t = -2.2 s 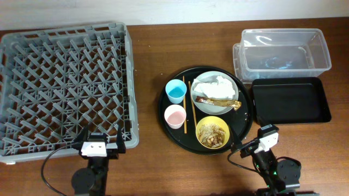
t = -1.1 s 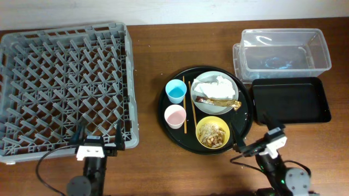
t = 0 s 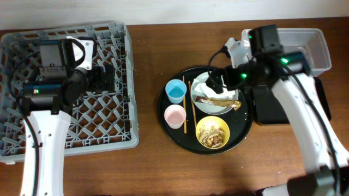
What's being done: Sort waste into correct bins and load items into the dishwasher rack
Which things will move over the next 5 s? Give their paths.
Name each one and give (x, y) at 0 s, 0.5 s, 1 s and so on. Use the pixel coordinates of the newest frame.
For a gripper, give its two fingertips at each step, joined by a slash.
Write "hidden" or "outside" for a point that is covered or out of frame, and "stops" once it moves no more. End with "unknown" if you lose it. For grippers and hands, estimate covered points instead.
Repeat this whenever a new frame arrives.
crumpled white napkin: (215, 88) (215, 88) (215, 88) (210, 92) hidden (265, 60) hidden (265, 60) stops
gold wrapper: (219, 102) (219, 102) (219, 102) (220, 107) (220, 108) (220, 108) (220, 108) (220, 108) (219, 111) (255, 79) (270, 57)
robot's right gripper: (207, 83)/(229, 76) (210, 85)/(223, 93) (208, 87)/(220, 95) (209, 87)/(209, 87) (274, 38)/(275, 39) (255, 40)/(279, 52) (198, 92)/(220, 90) (200, 106)/(219, 102) (205, 106)/(213, 103) (224, 60)/(224, 60) (275, 35)/(280, 39)

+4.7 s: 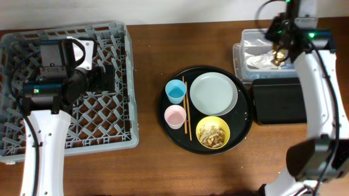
gold wrapper: (279, 56) (267, 57) (264, 56) stops
yellow bowl: (213, 132) (213, 132) (213, 132) (213, 132) (214, 132) (224, 125) (251, 107) (278, 89) (291, 88) (280, 86) (227, 128)
food scraps: (212, 136) (212, 136) (212, 136) (212, 136) (213, 135) (224, 130) (254, 119) (284, 108) (288, 107) stops
robot's right gripper: (279, 31)/(279, 31) (273, 33)/(284, 40) (248, 74)/(272, 83) (196, 126)/(215, 125) (198, 134)/(201, 134) (202, 118)/(202, 118) (262, 90)/(262, 90) (278, 88)/(278, 88) (303, 86)/(303, 86) (289, 82)/(289, 82) (214, 129)/(214, 129)

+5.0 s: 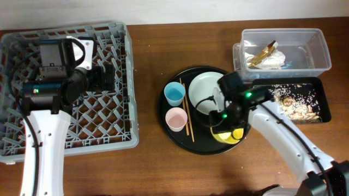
yellow bowl: (227, 128) (221, 129) stops
pink cup: (176, 119) (176, 119) (176, 116) (178, 104) (179, 76) (163, 75) (158, 73) (134, 80) (108, 101) (115, 109) (116, 117)
robot's left gripper: (82, 72)/(113, 73) (82, 72)/(113, 73) (82, 72)/(113, 73) (112, 66)/(137, 70) (163, 72)/(161, 69) (169, 75)/(167, 72) (169, 75)/(171, 73) (127, 75)/(138, 71) (96, 102)/(114, 99) (102, 109)/(119, 107) (105, 106)/(127, 106)
robot's right gripper: (214, 129)/(214, 129) (199, 116)/(210, 114) (183, 122)/(185, 122) (205, 88)/(205, 88) (192, 72)/(192, 71) (174, 72)/(174, 72) (173, 72)/(176, 67) (196, 77)/(208, 75) (199, 81)/(218, 79) (199, 81)/(218, 79) (191, 86)/(208, 83)

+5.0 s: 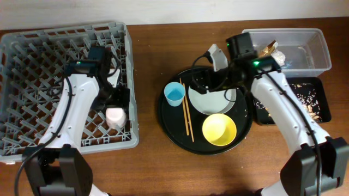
blue cup: (174, 94) (174, 94) (174, 92) (181, 68) (177, 57) (166, 55) (151, 54) (115, 75) (116, 81) (117, 84) (117, 86)
robot's left gripper: (105, 106)/(127, 106) (111, 74)/(133, 72) (117, 74)/(139, 72) (158, 49)/(158, 51) (173, 55)/(170, 58) (172, 56)/(170, 58) (153, 49)/(156, 50) (94, 77)/(113, 75) (105, 81)/(122, 80) (106, 83)/(124, 81) (101, 89)/(127, 87)
robot's right gripper: (191, 86)/(208, 83) (180, 95)/(188, 95) (184, 91)/(184, 91) (199, 55)/(200, 55) (178, 50)/(178, 50) (169, 52)/(171, 50) (190, 51)/(200, 51) (205, 72)/(226, 75) (207, 73)/(227, 77) (208, 76)/(229, 79) (208, 77)/(229, 80)

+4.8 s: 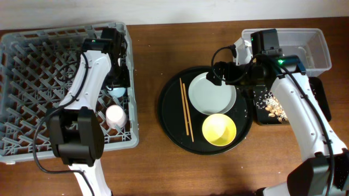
yellow bowl: (219, 130) (219, 130) (219, 130) (219, 130) (219, 130) (218, 129) (166, 88) (93, 30) (97, 38) (105, 46) (116, 55)
robot's left gripper: (108, 88)/(125, 87) (116, 70)/(142, 67) (158, 73)/(179, 75) (177, 88)/(196, 90) (198, 121)/(209, 125) (203, 127)/(204, 127) (173, 77)/(173, 77) (81, 33)/(81, 33) (90, 42)/(90, 42) (101, 44)/(105, 44) (152, 57)/(170, 60)
robot's right gripper: (208, 77)/(229, 79) (208, 78)/(229, 81) (240, 89)/(265, 96) (244, 92)/(271, 99) (264, 83)/(289, 96) (271, 83)/(296, 99) stops

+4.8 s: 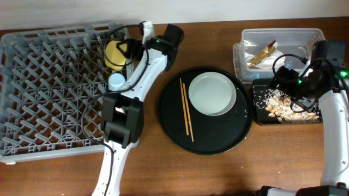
grey plate: (212, 94) (215, 94) (217, 94) (220, 97) (220, 100) hidden (63, 30) (72, 35) (83, 40) (86, 45) (86, 46)
robot's left gripper: (119, 45)/(132, 48) (185, 83)/(200, 86) (188, 85)/(199, 88) (198, 89)/(200, 89) (199, 91)/(199, 91) (82, 23)/(82, 23) (50, 31)/(50, 31) (60, 33)/(60, 33) (66, 45)/(81, 42) (133, 54)/(151, 57) (172, 95)/(183, 97)

